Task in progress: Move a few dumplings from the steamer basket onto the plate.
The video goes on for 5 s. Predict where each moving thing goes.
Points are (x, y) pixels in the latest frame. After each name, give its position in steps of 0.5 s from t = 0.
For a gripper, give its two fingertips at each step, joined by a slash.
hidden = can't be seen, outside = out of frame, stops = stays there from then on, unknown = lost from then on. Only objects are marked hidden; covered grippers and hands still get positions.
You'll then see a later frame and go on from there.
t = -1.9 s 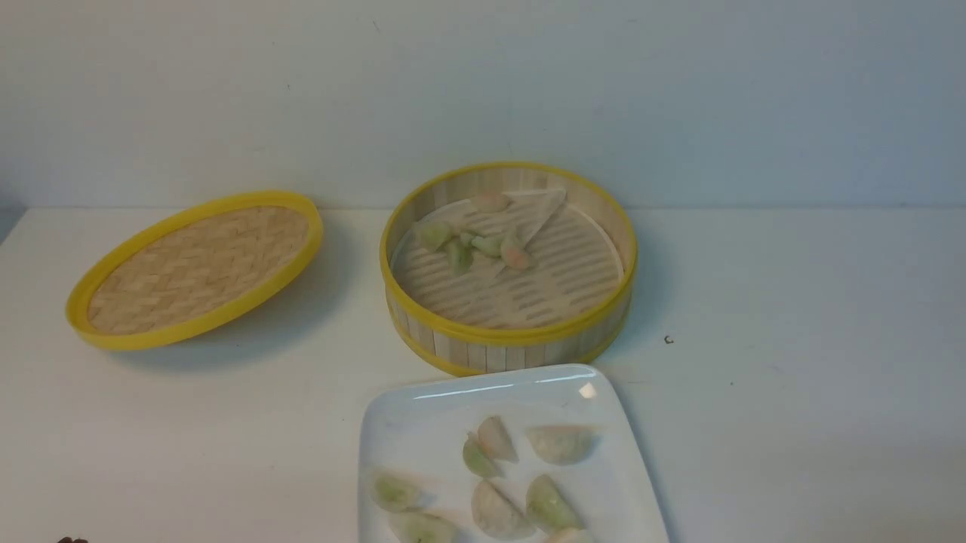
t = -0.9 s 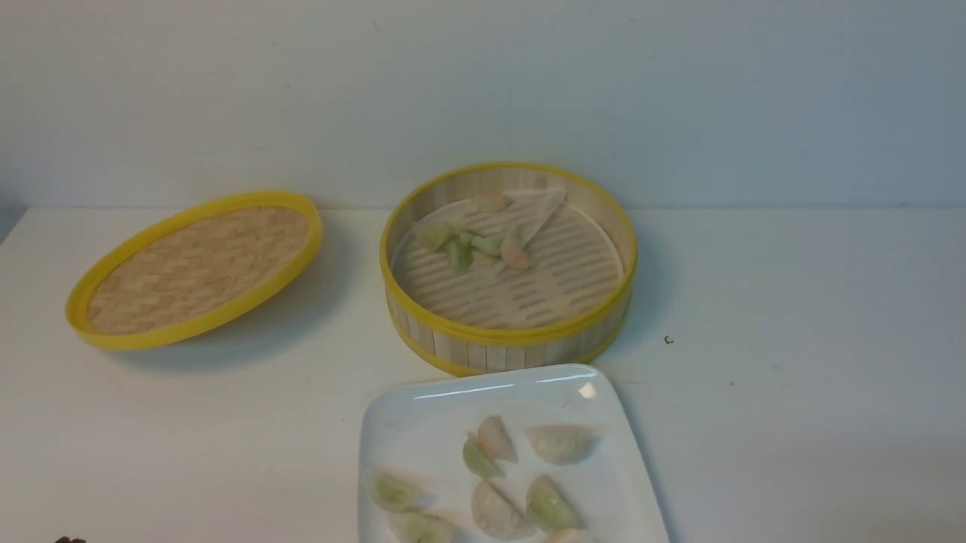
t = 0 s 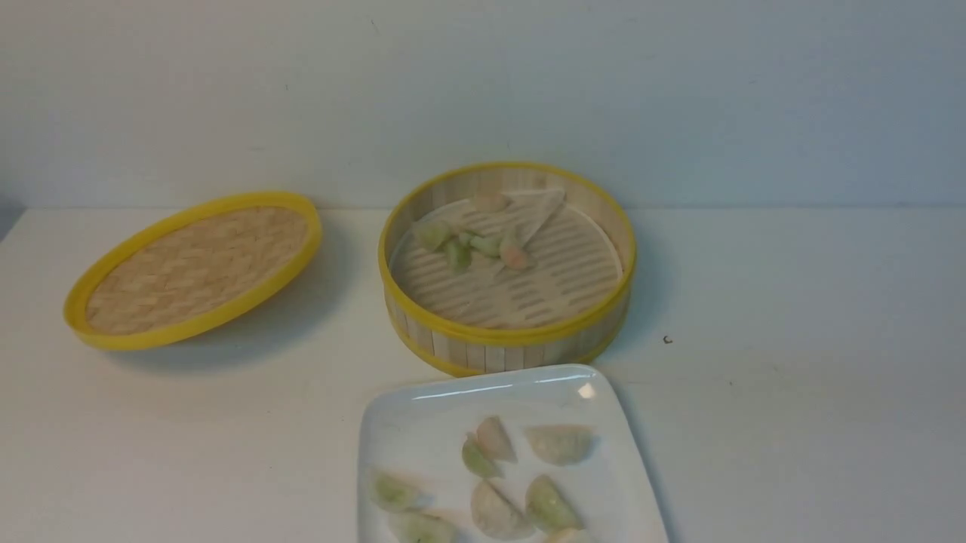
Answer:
robot's left gripper: outside (197, 305)/(197, 305) (379, 218)/(379, 218) (427, 179)/(437, 189) (427, 205)/(459, 236) (455, 217)/(455, 217) (450, 126)/(451, 126) (437, 210)/(478, 224) (443, 245)/(481, 257) (461, 253)/(472, 256) (458, 222)/(469, 227)
robot's right gripper: outside (943, 226)/(943, 226) (894, 237)/(895, 237) (870, 227)/(871, 228) (870, 230)/(870, 230) (870, 243)/(870, 243) (870, 253)/(870, 253) (870, 252)/(870, 252) (870, 246)/(870, 246) (870, 252)/(870, 252) (869, 258)/(869, 258)

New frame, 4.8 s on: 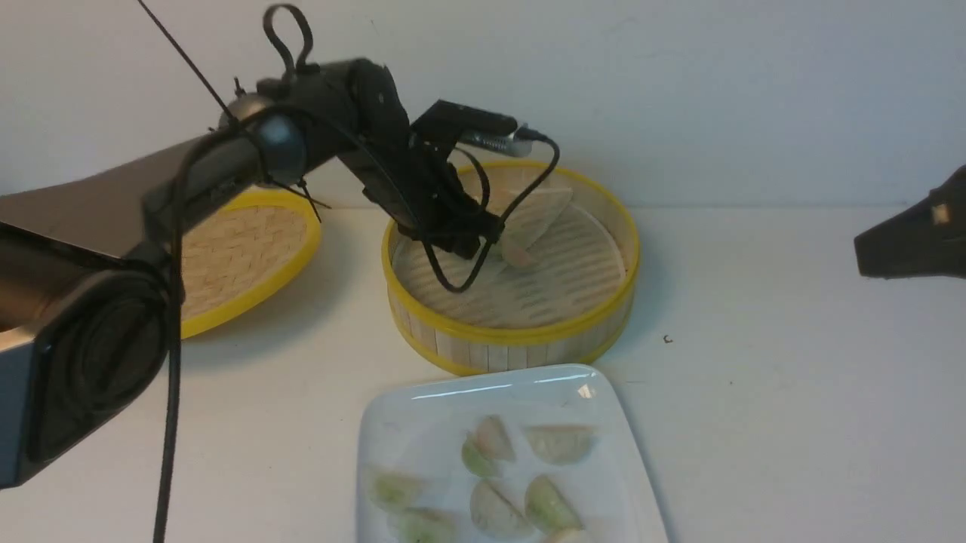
pink dumpling: (516, 252) (516, 252) (516, 252) (516, 252) (516, 252) (516, 252) hidden hidden hidden (511, 476) (516, 481)
robot's left gripper: (463, 243)/(474, 247) (436, 237)/(448, 242) (426, 527)/(439, 538) (421, 530)/outside (354, 403)/(354, 403) (174, 398)/(174, 398) (38, 368)/(38, 368) (36, 367)/(36, 367) (42, 356)/(42, 356) (55, 337)/(55, 337) (65, 318)/(65, 318)
robot's right gripper: (870, 257)/(870, 257) (868, 258)/(868, 258) (863, 264)/(864, 264) (826, 266)/(826, 266) (616, 226)/(617, 226) (512, 226)/(544, 215) (505, 269)/(531, 257) (517, 213)/(532, 208) (551, 388)/(567, 378) (506, 446)/(545, 423) (780, 168)/(780, 168)

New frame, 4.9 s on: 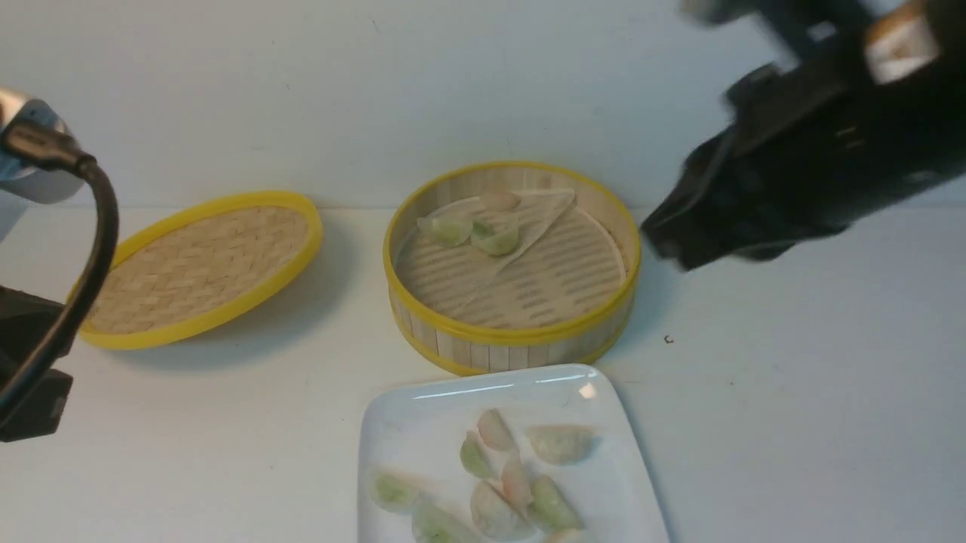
robot's left gripper: (61, 327)/(61, 327) (133, 247)/(133, 247) (147, 297)/(147, 297) (28, 407)/(28, 407) (16, 412)/(16, 412) outside outside stops
robot's right gripper: (669, 234)/(670, 233) outside outside outside outside outside outside outside outside outside outside

